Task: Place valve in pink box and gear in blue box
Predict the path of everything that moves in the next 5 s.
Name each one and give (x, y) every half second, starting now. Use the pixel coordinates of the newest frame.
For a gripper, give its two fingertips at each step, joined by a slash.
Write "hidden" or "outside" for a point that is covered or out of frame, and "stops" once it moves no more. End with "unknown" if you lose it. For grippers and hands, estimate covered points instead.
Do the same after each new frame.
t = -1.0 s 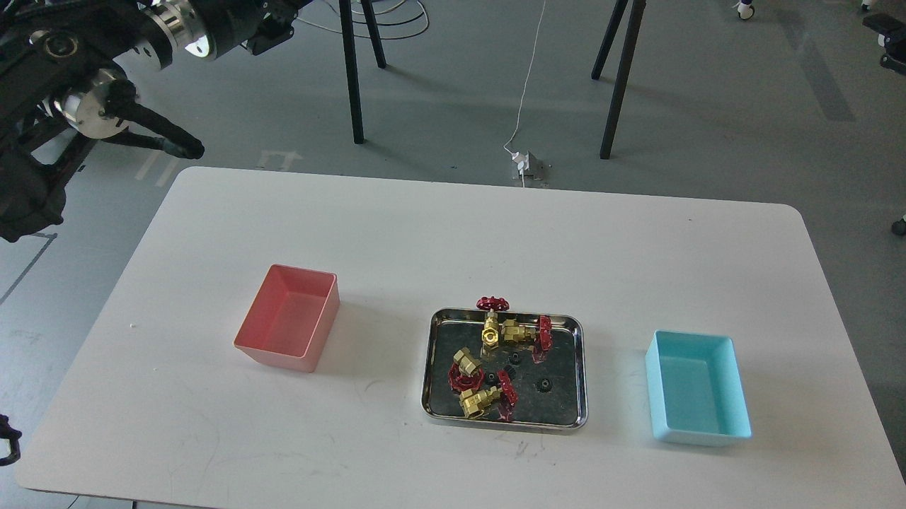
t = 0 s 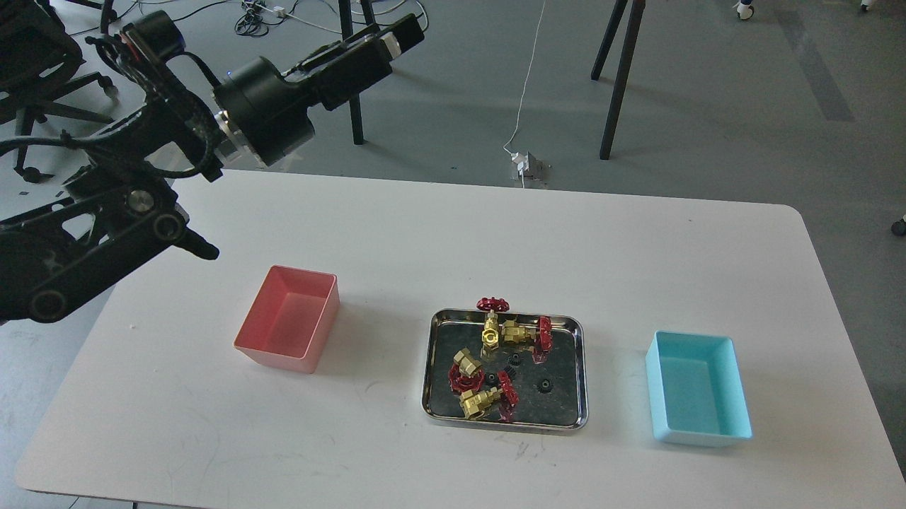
brass valve with red handwheel: (466, 370) (466, 370) (466, 370) (461, 362) (451, 345) (388, 298) (288, 290) (289, 313) (275, 330) stops
robot's left gripper: (426, 50)/(388, 50) (460, 268)/(417, 227) (490, 359)/(447, 327) (494, 371)/(458, 347) (494, 357)/(487, 352) (383, 248)/(376, 244) (306, 264)/(297, 260) (321, 281)/(272, 270) (242, 90)/(207, 116) outside outside
robot's right gripper: outside outside outside outside outside outside outside outside outside/(779, 37) (602, 325)/(643, 290) (563, 428)/(586, 382)

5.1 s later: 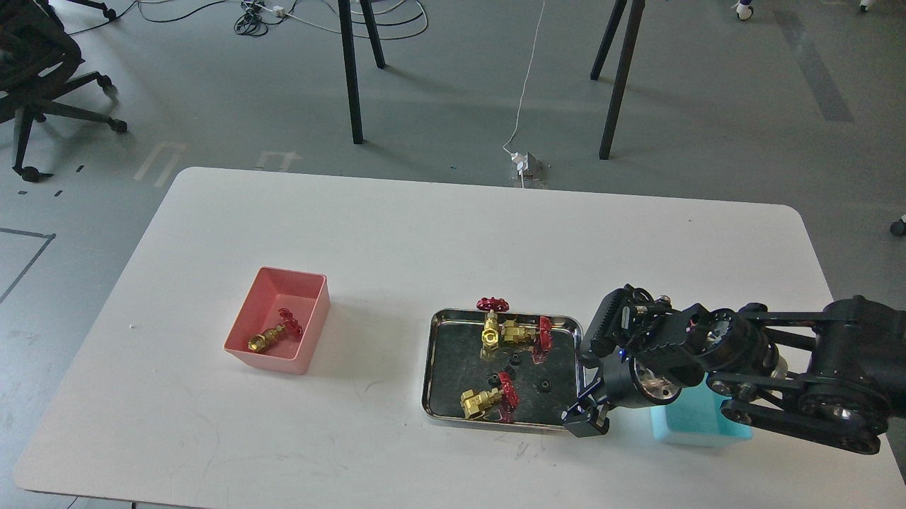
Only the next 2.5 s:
small black gear: (544, 385) (544, 385) (544, 385) (573, 388) (629, 396) (672, 401)
robot's right gripper: (558, 423)/(581, 378) (532, 417)/(553, 380) (534, 398)/(536, 394) (532, 381)/(532, 380) (684, 382)/(692, 375) (656, 347)/(702, 327)

